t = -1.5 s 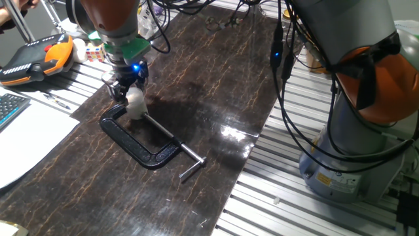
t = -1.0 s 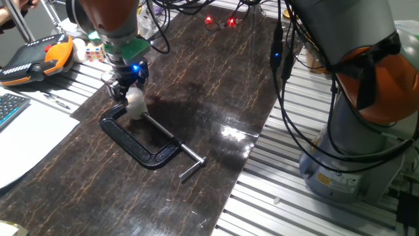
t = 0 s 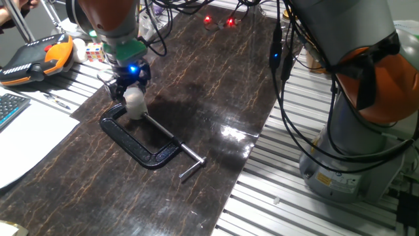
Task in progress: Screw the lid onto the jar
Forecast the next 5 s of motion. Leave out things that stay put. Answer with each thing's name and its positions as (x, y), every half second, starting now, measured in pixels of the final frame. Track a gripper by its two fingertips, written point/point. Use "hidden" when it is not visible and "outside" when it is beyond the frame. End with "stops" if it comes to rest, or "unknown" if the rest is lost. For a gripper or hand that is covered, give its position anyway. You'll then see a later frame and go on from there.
robot gripper: (122, 101)/(142, 90) (122, 100)/(142, 91) (121, 99)/(143, 92) (121, 98)/(143, 92) (120, 96)/(143, 94) (121, 94)/(143, 96) (121, 92)/(143, 97) (122, 91)/(143, 99) (122, 90)/(142, 100) stops

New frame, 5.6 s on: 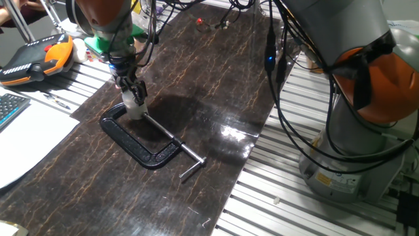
robot gripper: (125, 89)/(139, 104) (125, 88)/(142, 103) (126, 87)/(145, 100) (124, 88)/(147, 98) (123, 89)/(148, 97) (122, 90)/(148, 95) (121, 91)/(148, 95) (119, 93)/(147, 94) (118, 95)/(146, 92) (118, 97)/(146, 92) (118, 99)/(145, 90)

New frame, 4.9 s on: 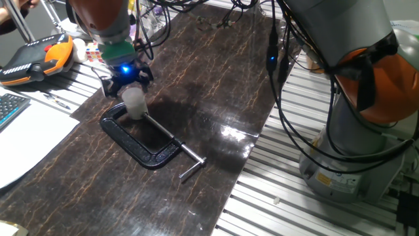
robot gripper: (118, 98)/(145, 90) (119, 100)/(144, 90) (120, 102)/(143, 88) (121, 102)/(142, 88) (123, 103)/(141, 88) stops

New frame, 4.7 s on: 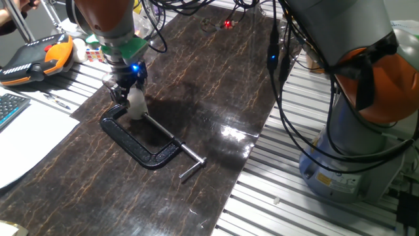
robot gripper: (126, 104)/(140, 89) (125, 103)/(141, 90) (124, 102)/(141, 90) (123, 102)/(142, 90) (123, 100)/(144, 92) (122, 99)/(144, 93) (122, 98)/(145, 94) (121, 97)/(147, 95) (120, 97)/(147, 94) (119, 99)/(147, 92) (120, 101)/(146, 90)

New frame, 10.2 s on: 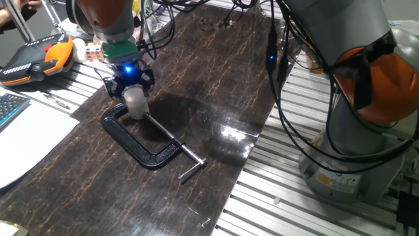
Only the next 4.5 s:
robot gripper: (122, 99)/(144, 92) (122, 97)/(144, 94) (122, 95)/(145, 95) (122, 93)/(145, 97) (123, 91)/(145, 99) (124, 90)/(144, 101) (125, 89)/(143, 102) (126, 89)/(141, 103) stops

